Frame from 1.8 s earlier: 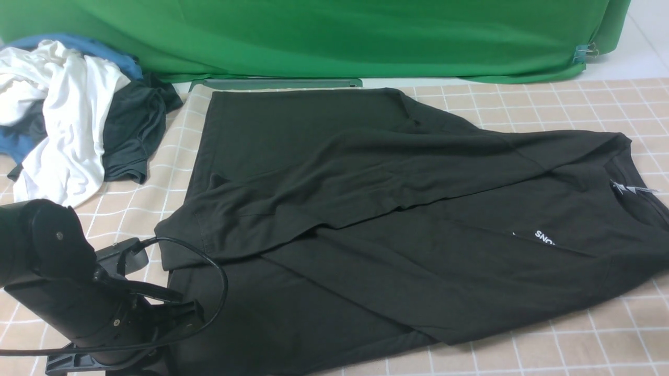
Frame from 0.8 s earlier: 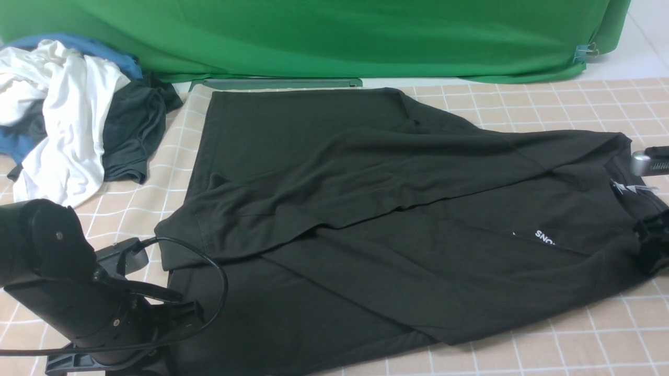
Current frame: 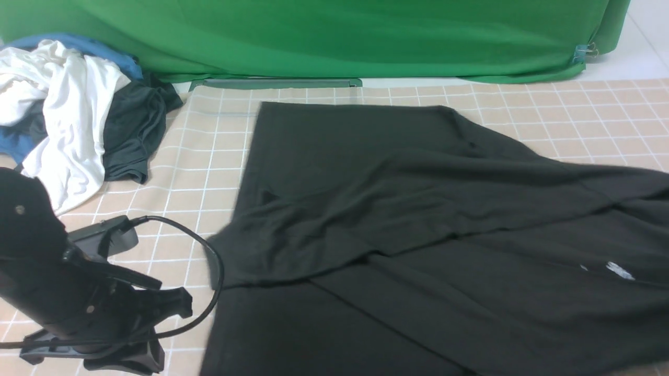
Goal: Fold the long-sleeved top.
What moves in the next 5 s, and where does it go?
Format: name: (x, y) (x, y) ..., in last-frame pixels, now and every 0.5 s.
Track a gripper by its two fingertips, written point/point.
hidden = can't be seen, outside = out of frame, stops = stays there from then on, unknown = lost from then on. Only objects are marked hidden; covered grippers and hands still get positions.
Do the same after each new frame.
dark long-sleeved top: (434, 255) (455, 262) stops
robot's left gripper: (156, 364)/(157, 364) outside outside outside outside outside (211, 374)/(213, 374) (207, 310)/(209, 310) outside outside outside

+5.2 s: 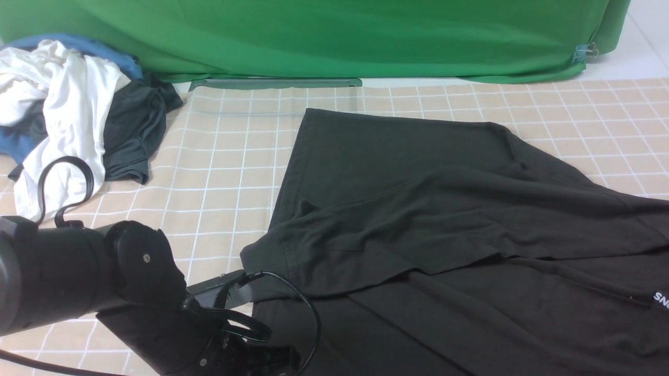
dark long-sleeved top: (457, 262) (457, 262) (456, 236) (455, 212) (452, 189) (455, 177) (457, 166) (460, 170) stops
robot's left gripper: outside outside (271, 322)/(272, 322) (275, 205)/(277, 205) (283, 140)/(285, 139) (294, 104)/(295, 103) (293, 92)/(295, 91) (273, 76)/(300, 62) (257, 33)/(290, 17) (257, 25)/(286, 11) (256, 25)/(286, 11)
robot's right gripper: outside outside outside outside outside outside outside outside (576, 179)/(578, 179) (503, 107)/(505, 107) (527, 127)/(548, 121)

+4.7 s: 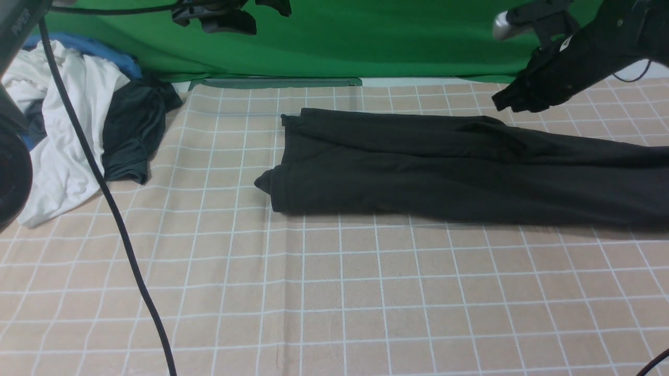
robot's left gripper: (256, 24)/(286, 9) (256, 26)/(286, 11) (256, 26)/(286, 11) (251, 28)/(281, 14) (251, 40)/(281, 27) (249, 43)/(280, 31) (262, 89)/(279, 87) (306, 156)/(307, 156) (314, 88)/(315, 88) (314, 151)/(315, 151) (322, 126)/(323, 126)
robot's right gripper: (510, 104)/(512, 104) (519, 148)/(539, 141) (522, 147)/(527, 146) (526, 122)/(528, 122) (514, 110)/(516, 109) (504, 94)/(532, 84) (464, 115)/(473, 109) (546, 90)/(548, 89) (553, 97)/(555, 97) (551, 95)/(553, 94) (550, 92)/(552, 91)

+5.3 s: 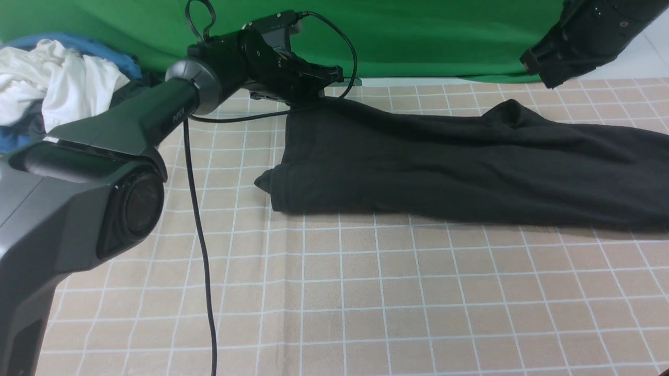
robot's left gripper: (320, 92)/(321, 92) (305, 59)/(306, 59) (310, 89)/(311, 89) (304, 63)/(305, 63) (301, 56)/(302, 55) (291, 70)/(292, 69) (274, 139)/(275, 138) (264, 161)/(292, 150) (270, 186)/(305, 170) (276, 190)/(305, 179) (279, 157)/(306, 146)
robot's right gripper: (546, 82)/(548, 81) (507, 151)/(509, 151) (471, 118)/(472, 118) (495, 125)/(497, 124) (475, 131)/(476, 130) (497, 90)/(499, 89) (645, 82)/(647, 82) (655, 144)/(656, 144) (634, 137)/(636, 137) stops

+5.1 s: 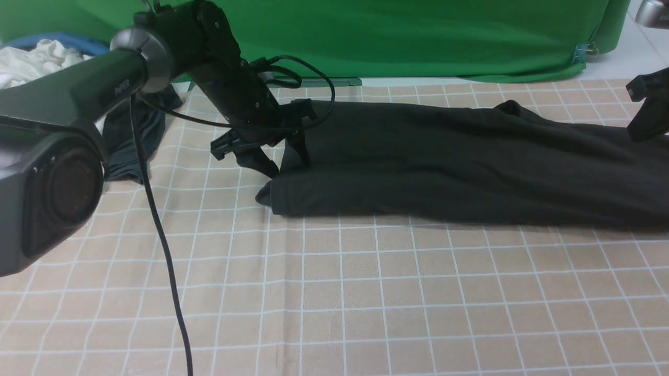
robot's left gripper: (280, 170)/(307, 160) (288, 183)/(314, 172) (304, 177)/(306, 176) (299, 164)/(300, 164) (300, 164)/(301, 163) (304, 162)/(305, 162) (310, 135)/(311, 135) (290, 187)/(291, 187) (273, 164)/(303, 152) (288, 173)/(317, 159) (309, 173)/(314, 170)
robot's right gripper: (632, 136)/(634, 136) (631, 136)/(633, 136) (637, 138)/(639, 138) outside outside outside outside outside stops

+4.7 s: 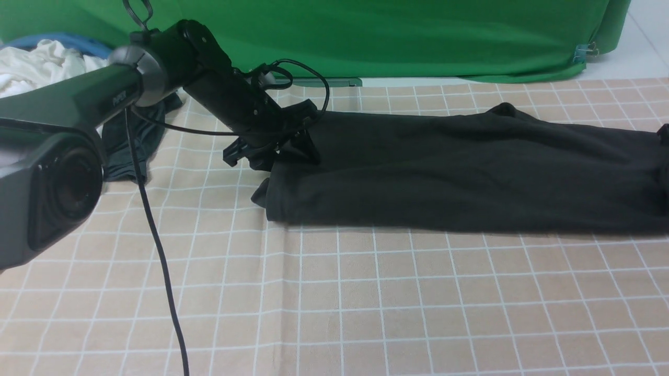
dark long-sleeved top: (460, 174) (460, 178) (432, 189) (407, 217) (393, 243) (383, 260) (378, 266) (378, 266) (378, 265) (378, 260) (378, 257)
robot's left gripper: (296, 171)/(317, 160) (309, 178)/(311, 177) (245, 167)/(247, 166) (186, 198)/(188, 197) (153, 238)/(155, 237) (154, 256)/(156, 255) (124, 242)/(148, 239) (138, 193)/(177, 186) (161, 203)/(167, 202) (169, 172)/(170, 172) (170, 173)/(171, 172)
robot's right gripper: outside outside (636, 172)/(643, 173) (651, 191)/(658, 192) (668, 303)/outside (655, 313)/(663, 314) (652, 307)/(660, 307) (653, 297)/outside (652, 235)/outside (640, 218)/outside (610, 251)/(640, 247)

